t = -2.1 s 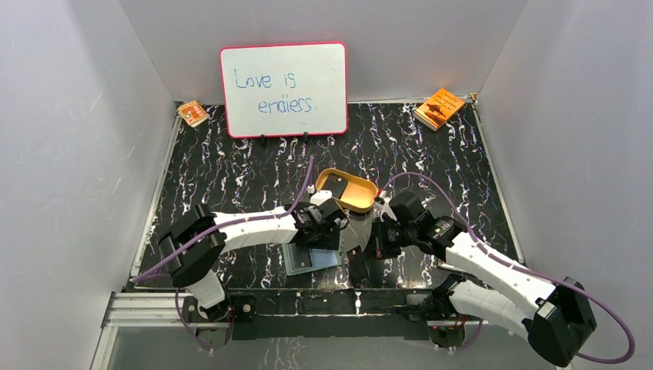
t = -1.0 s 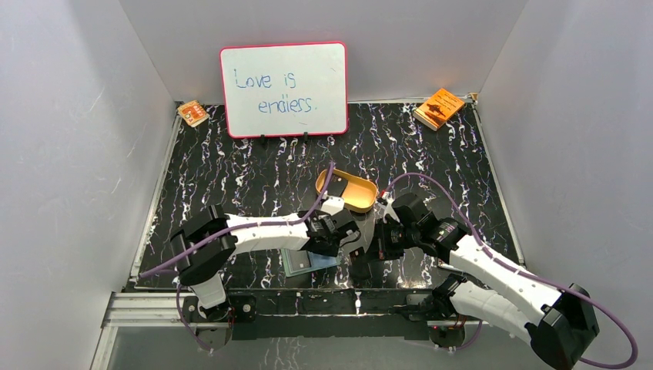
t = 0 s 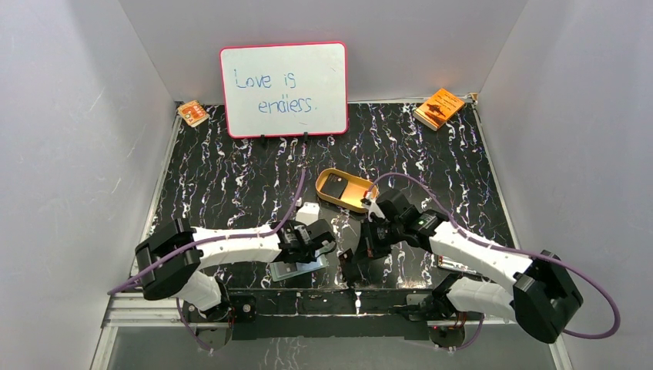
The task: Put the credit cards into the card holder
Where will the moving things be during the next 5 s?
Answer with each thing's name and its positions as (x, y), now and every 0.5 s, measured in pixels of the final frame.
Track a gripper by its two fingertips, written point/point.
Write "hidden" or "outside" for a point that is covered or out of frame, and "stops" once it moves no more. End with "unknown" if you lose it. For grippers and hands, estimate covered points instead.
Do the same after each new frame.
green card holder: (298, 261) (294, 262) (291, 263) (291, 262) (285, 261) (287, 260) (293, 262) (298, 265) stops
black credit card: (349, 265) (335, 264) (321, 264) (304, 267) (296, 268) (295, 267) (294, 266) (300, 264) (312, 263) (313, 265) (316, 267)
robot's left gripper: (306, 254)/(306, 254) (301, 254)/(301, 254) (298, 253)/(298, 253) (288, 249)/(303, 249) (272, 254)/(286, 251) (258, 272)/(262, 271) (274, 263)/(275, 262) (264, 250)/(273, 247) (269, 251)/(285, 246) (292, 253)/(308, 252) (293, 245)/(313, 244)
robot's right gripper: (353, 261)/(353, 261) (335, 258)/(335, 258) (323, 256)/(323, 256) (303, 258)/(303, 258) (296, 258)/(296, 258) (296, 258)/(296, 258) (296, 259)/(296, 259) (301, 248)/(301, 248) (315, 258)/(315, 258) (320, 261)/(320, 261) (320, 262)/(320, 262)

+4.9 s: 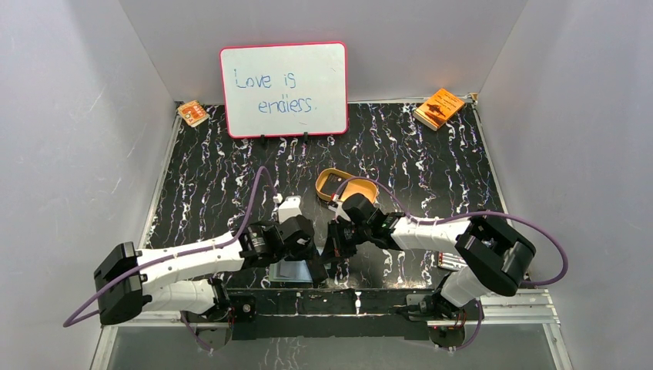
robot's left gripper: (301, 249)/(315, 249) (279, 249)/(301, 246) (289, 258)/(306, 257) (301, 256)/(308, 256) (289, 261)/(292, 260) (282, 262)/(289, 261) (302, 258)/(303, 258) (292, 262)/(292, 262) (279, 261)/(287, 259) (268, 262)/(277, 259) (265, 268)/(273, 265)

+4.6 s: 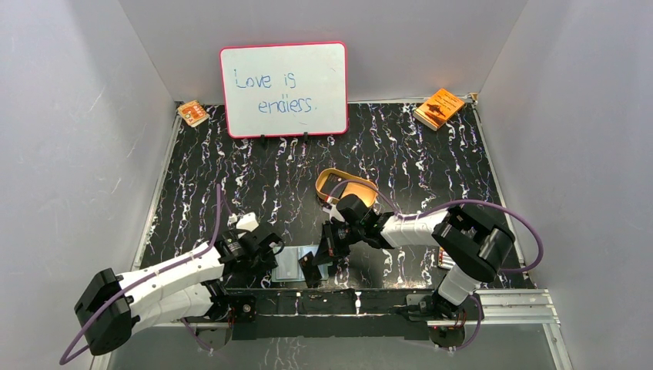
black credit card: (309, 269) (308, 268) (307, 266) (305, 265) (302, 262) stops

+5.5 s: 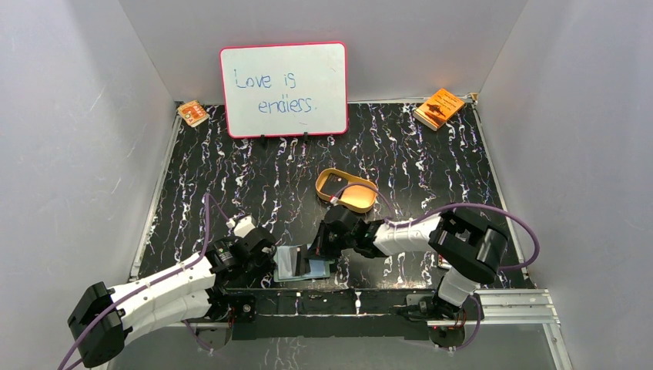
robot's right gripper: (307, 255)/(307, 255) (308, 254)/(308, 254) (309, 254)/(309, 254) (306, 256)/(306, 256) (301, 256)/(301, 256) (294, 257)/(305, 258) (290, 259)/(302, 258) (299, 253)/(313, 250) (325, 255)/(344, 248) (336, 249)/(339, 248) (339, 246)/(339, 246)

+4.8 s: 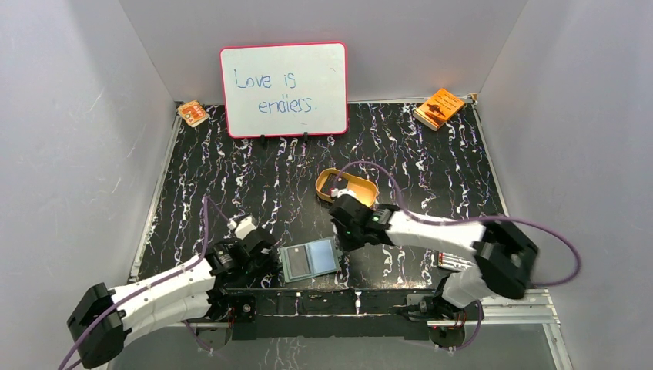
black credit card: (298, 262) (316, 259) (315, 260) hidden hidden hidden hidden hidden hidden hidden hidden
robot's left gripper: (279, 266)/(281, 265) (302, 257)/(302, 257) (295, 259)/(295, 259) (285, 257)/(285, 257) (278, 257)/(278, 257) (275, 253)/(291, 246) (286, 249)/(306, 243) (291, 253)/(311, 249) (304, 250)/(310, 248) (305, 250)/(305, 250) (302, 252)/(302, 252)
robot's right gripper: (342, 247)/(342, 247) (325, 248)/(325, 248) (310, 253)/(310, 253) (289, 252)/(299, 249) (293, 234)/(311, 227) (328, 253)/(332, 251) (318, 259)/(323, 258) (314, 260)/(320, 259) (313, 260)/(320, 259) (317, 261)/(332, 259) (317, 267)/(331, 269)

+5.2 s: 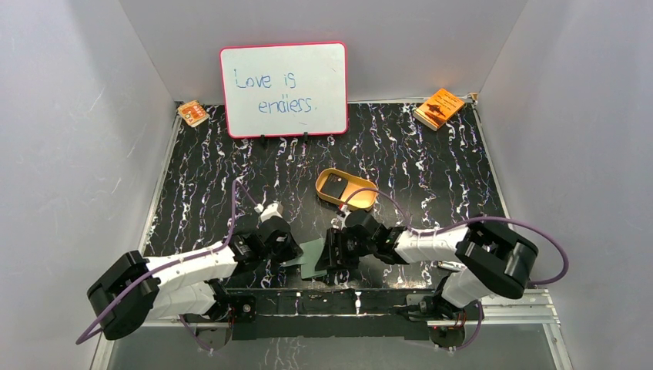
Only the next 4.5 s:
green card holder: (314, 259) (313, 259) (314, 231) (322, 162) (336, 129) (338, 126) (333, 129) (333, 129) (307, 130) (290, 164)
robot's left gripper: (302, 252)/(302, 252) (301, 253)/(301, 253) (285, 250)/(300, 245) (257, 165)/(278, 152) (294, 136)/(314, 129) (315, 140)/(335, 132) (319, 136)/(329, 129) (328, 135)/(330, 134) (296, 138)/(298, 136) (284, 187)/(286, 188)
robot's right gripper: (316, 267)/(329, 269) (314, 266)/(321, 268) (317, 257)/(319, 257) (344, 152)/(347, 149) (349, 130)/(351, 128) (354, 127)/(355, 125) (346, 131)/(347, 129) (345, 131)/(346, 128) (328, 164)/(337, 137) (337, 148)/(352, 122)

